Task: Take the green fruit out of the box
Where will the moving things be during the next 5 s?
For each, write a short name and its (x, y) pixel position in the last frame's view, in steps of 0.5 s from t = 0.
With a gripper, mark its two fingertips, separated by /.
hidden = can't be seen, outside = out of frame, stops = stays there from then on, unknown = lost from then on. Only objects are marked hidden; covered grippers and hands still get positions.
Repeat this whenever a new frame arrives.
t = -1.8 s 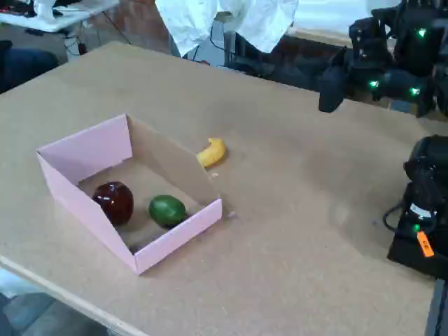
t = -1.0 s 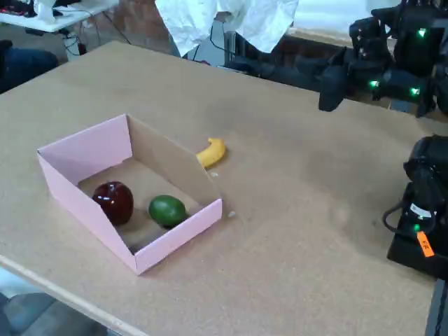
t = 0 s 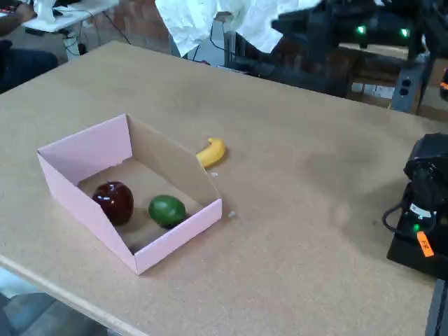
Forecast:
gripper: (268, 25)/(276, 19) (200, 37)/(207, 27) (157, 126)/(162, 111) (170, 154)/(181, 137) (169, 152)/(182, 135) (171, 184)/(183, 166) (173, 196)/(185, 178) (167, 184)/(179, 166) (167, 200)/(181, 180) (162, 207)/(178, 186) (162, 208)/(178, 186)

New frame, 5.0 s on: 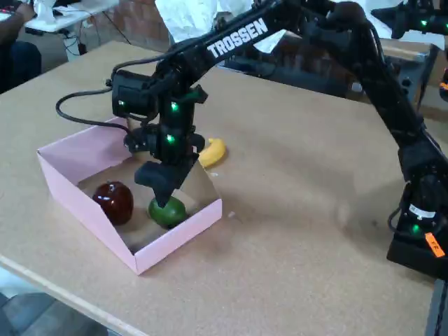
green lime: (167, 211) (166, 212) (164, 212) (162, 212) (160, 209) (157, 206) (151, 179) (154, 119) (193, 85) (243, 89) (258, 155)
gripper: (162, 208)/(178, 186) (165, 220)/(181, 197) (159, 222)/(176, 199) (167, 235)/(182, 209) (168, 232)/(181, 211) (158, 223)/(171, 203) (151, 197)/(163, 178) (148, 136)/(162, 114) (192, 83)/(209, 61) (241, 97)/(259, 73) (257, 166)/(273, 142)

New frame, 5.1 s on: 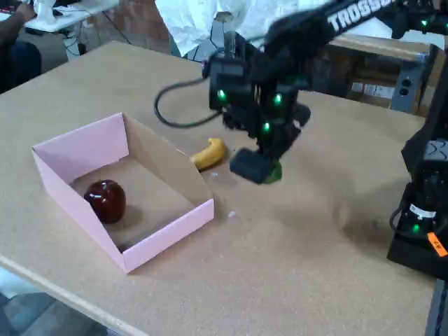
green lime: (261, 168) (274, 215) (277, 224) (267, 216) (265, 212) (264, 208) (259, 210) (246, 227) (242, 233) (239, 233) (239, 233)
gripper: (258, 179)/(274, 156) (270, 227)/(287, 207) (273, 244)/(291, 225) (262, 234)/(278, 215) (264, 227)/(280, 209) (257, 224)/(275, 207) (251, 220)/(269, 203) (257, 225)/(277, 203) (244, 200)/(264, 177) (211, 142)/(237, 121) (202, 114)/(216, 105)

